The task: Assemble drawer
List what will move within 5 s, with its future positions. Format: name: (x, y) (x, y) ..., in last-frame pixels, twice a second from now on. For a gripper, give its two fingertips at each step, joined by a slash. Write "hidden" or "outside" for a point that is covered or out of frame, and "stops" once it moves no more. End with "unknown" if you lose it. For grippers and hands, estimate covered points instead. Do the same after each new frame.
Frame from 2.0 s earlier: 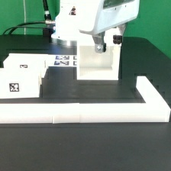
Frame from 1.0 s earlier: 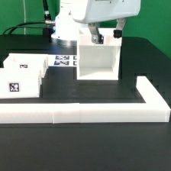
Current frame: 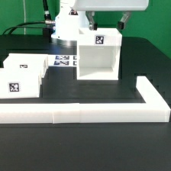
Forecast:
white drawer housing: (98, 54) (98, 54) (98, 54) (98, 54) (97, 54) (98, 55) (100, 67) (101, 76) (103, 75) (110, 72) (115, 72)
gripper: (95, 32)/(117, 31) (104, 31)/(128, 31) (106, 35)/(130, 35) (108, 37)/(125, 36) (116, 37)/(117, 37) (116, 37)/(117, 37) (120, 44)/(121, 44) (124, 53)/(126, 53) (126, 53)/(127, 52) (134, 56)/(136, 56) (134, 56)/(136, 56)

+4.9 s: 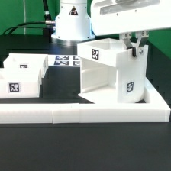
white drawer housing: (114, 72) (123, 72) (128, 75) (131, 76) stops
gripper: (133, 56)/(135, 56) (133, 58)/(134, 58) (137, 62)/(138, 62) (140, 66)/(141, 66) (137, 65)/(145, 67) (136, 64)/(147, 66) (118, 38)/(140, 35) (105, 40)/(135, 36) (74, 39)/(108, 35) (53, 45)/(85, 42) (36, 53)/(66, 52)

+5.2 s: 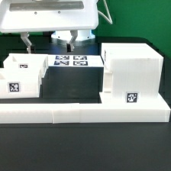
white drawer with knob: (17, 83) (17, 83) (17, 83) (17, 83) (16, 82) (17, 81) (25, 79) (34, 79) (42, 82) (54, 85) (61, 86)
gripper: (35, 53)/(66, 52) (25, 65)/(54, 64) (24, 80)/(51, 79) (23, 83)/(50, 83) (32, 83)/(41, 83) (36, 83)/(38, 83) (45, 81)/(46, 81) (52, 79)/(54, 79) (57, 80)/(59, 79) (56, 81)/(57, 80) (58, 80)/(58, 79)

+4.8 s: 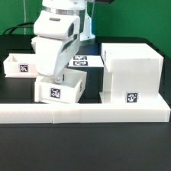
white drawer with knob: (61, 86) (60, 86) (65, 88) (65, 88) (67, 89) (71, 90) (74, 91) (76, 92) (79, 93) (81, 93) (81, 93)
gripper: (58, 81)/(59, 80) (55, 79)/(56, 78) (57, 80)/(58, 79) (59, 82)/(59, 81) (63, 84)/(64, 83) (67, 85)/(68, 84) (69, 85)/(70, 84) (69, 86)/(69, 85) (70, 87)/(70, 86) (72, 88)/(72, 87) (71, 90)/(71, 89)

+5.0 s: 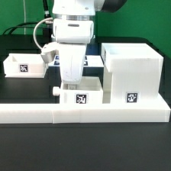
white drawer with knob: (81, 93) (82, 94) (82, 94) (81, 93) (83, 93) (88, 93) stops
gripper: (71, 90)/(71, 89) (74, 90)/(74, 90) (73, 90)/(73, 90) (73, 88)/(73, 87) (72, 88)/(72, 87) (79, 88)/(79, 87) (79, 89)/(79, 88) (79, 90)/(79, 89) stops

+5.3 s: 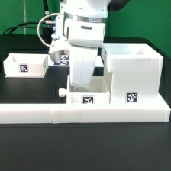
white drawer with knob: (87, 94) (88, 94) (92, 94) (94, 94) (93, 95) (93, 95) (93, 95) (94, 94) (95, 94) (97, 94) (98, 93)
gripper: (77, 90)/(77, 89) (77, 89)/(77, 88) (81, 89)/(81, 89) (82, 90)/(82, 89) (82, 88)/(82, 83) (75, 78)/(74, 67) (64, 80)/(63, 67) (51, 84)/(49, 71) (59, 94)/(56, 79) (66, 96)/(67, 80) (65, 96)/(68, 80)

